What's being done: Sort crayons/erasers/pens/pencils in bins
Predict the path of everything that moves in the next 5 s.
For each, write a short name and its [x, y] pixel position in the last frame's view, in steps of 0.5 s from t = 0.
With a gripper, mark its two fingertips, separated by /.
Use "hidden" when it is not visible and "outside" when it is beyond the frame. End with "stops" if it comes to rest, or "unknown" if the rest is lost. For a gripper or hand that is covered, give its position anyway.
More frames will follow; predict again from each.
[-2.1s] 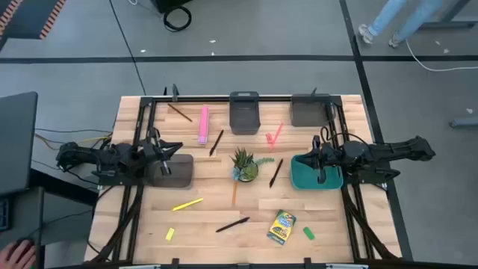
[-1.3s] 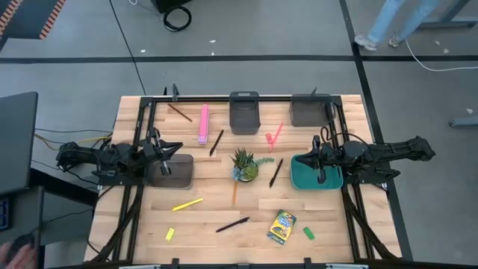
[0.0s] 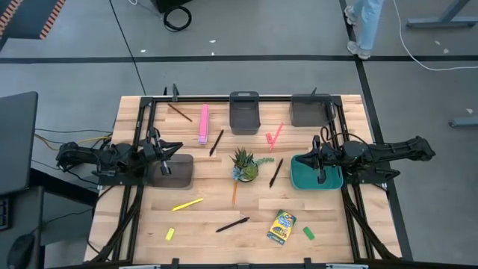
robot's left gripper: [183, 143]/[184, 145] [183, 143]/[184, 145] [178, 138]/[178, 139] [161, 116]/[162, 117] [197, 109]/[198, 110] [190, 86]/[191, 87] [183, 83]/[183, 85] [193, 93]/[198, 99] [197, 102]/[208, 106] [200, 121]/[212, 125] [195, 116]/[206, 121]
robot's right gripper: [295, 158]/[295, 157] [295, 158]/[295, 158] [295, 158]/[295, 157] [295, 152]/[295, 152] [302, 134]/[302, 134] [277, 124]/[277, 124] [261, 124]/[263, 121] [265, 123]/[274, 119] [284, 106]/[292, 100] [291, 110]/[298, 103] [291, 110]/[299, 104]

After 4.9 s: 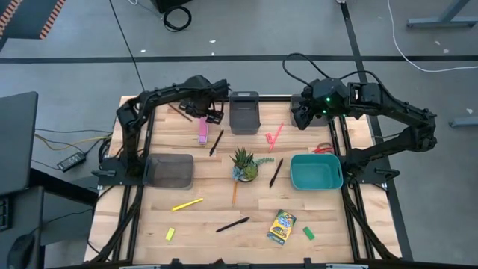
pink stapler: [203, 124] [203, 124] [203, 124] [203, 124] [204, 125] [205, 125] [201, 126] [192, 127] [182, 132] [173, 154] [168, 163]
robot's left gripper: [196, 117]/[207, 121] [197, 120]/[207, 125] [197, 121]/[207, 126] [199, 124]/[208, 129] [200, 124]/[208, 129] [202, 126]/[210, 130] [202, 124]/[207, 127] [199, 109]/[203, 115] [175, 130]/[176, 138] [163, 156]/[162, 163] [165, 158]/[162, 166]

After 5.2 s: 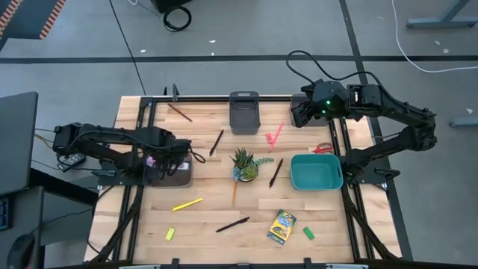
robot's left gripper: [167, 158]/[165, 166] [169, 157]/[166, 167] [165, 152]/[163, 162] [181, 161]/[183, 169] [181, 195]/[183, 202] [186, 213]/[188, 219] [189, 209]/[190, 213] [183, 209]/[182, 212] [177, 215]/[177, 216] [175, 208]/[176, 218] [179, 211]/[180, 215]
robot's right gripper: [291, 110]/[300, 105] [291, 110]/[300, 105] [291, 110]/[300, 105] [291, 109]/[300, 105] [290, 113]/[298, 106] [301, 136]/[305, 127] [299, 175]/[304, 167] [294, 193]/[303, 192] [292, 213]/[301, 213] [290, 213]/[299, 212] [291, 216]/[300, 213]

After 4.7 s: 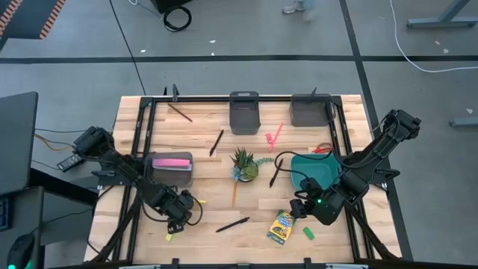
yellow pen: [190, 204] [190, 198] [191, 198] [191, 197] [190, 197] [190, 199] [202, 204] [233, 157] [245, 118] [240, 112] [246, 112]
robot's left gripper: [178, 210]/[179, 218] [182, 216]/[183, 218] [173, 203]/[177, 211] [182, 200]/[186, 208] [183, 200]/[186, 207] [182, 202]/[184, 205] [197, 210]/[198, 212] [230, 172]/[231, 174] [244, 115]/[246, 115] [238, 112]/[244, 111] [240, 111]/[247, 110]
robot's right gripper: [290, 214]/[299, 213] [292, 217]/[299, 213] [291, 215]/[298, 211] [293, 217]/[300, 213] [296, 222]/[303, 217] [296, 221]/[303, 217] [295, 221]/[303, 216] [295, 218]/[303, 214] [300, 180]/[303, 176] [297, 146]/[302, 143] [295, 142]/[300, 140]

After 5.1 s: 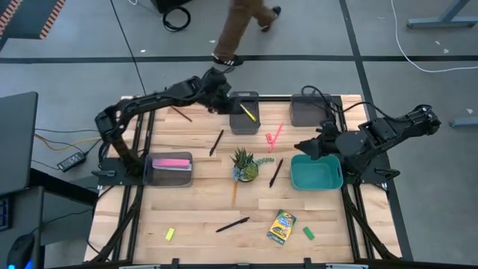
robot's left gripper: [237, 113]/[243, 113] [216, 134]/[222, 136] [209, 148]/[215, 152] [208, 151]/[213, 155] [210, 151]/[214, 154] [211, 149]/[213, 151] [208, 143]/[208, 143] [213, 134]/[214, 134] [213, 150]/[217, 153] stops
robot's right gripper: [295, 147]/[300, 144] [297, 163]/[301, 158] stops

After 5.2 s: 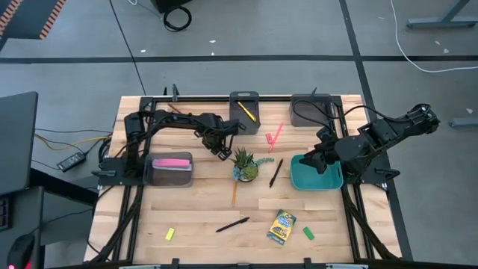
robot's left gripper: [213, 148]/[215, 151] [214, 146]/[217, 149] [214, 144]/[217, 147] [210, 137]/[213, 140] [211, 144]/[214, 147] [210, 145]/[213, 148] [215, 150]/[216, 151] [210, 144]/[210, 145] [214, 135]/[215, 136] [217, 149]/[218, 149] [218, 148]/[220, 149]

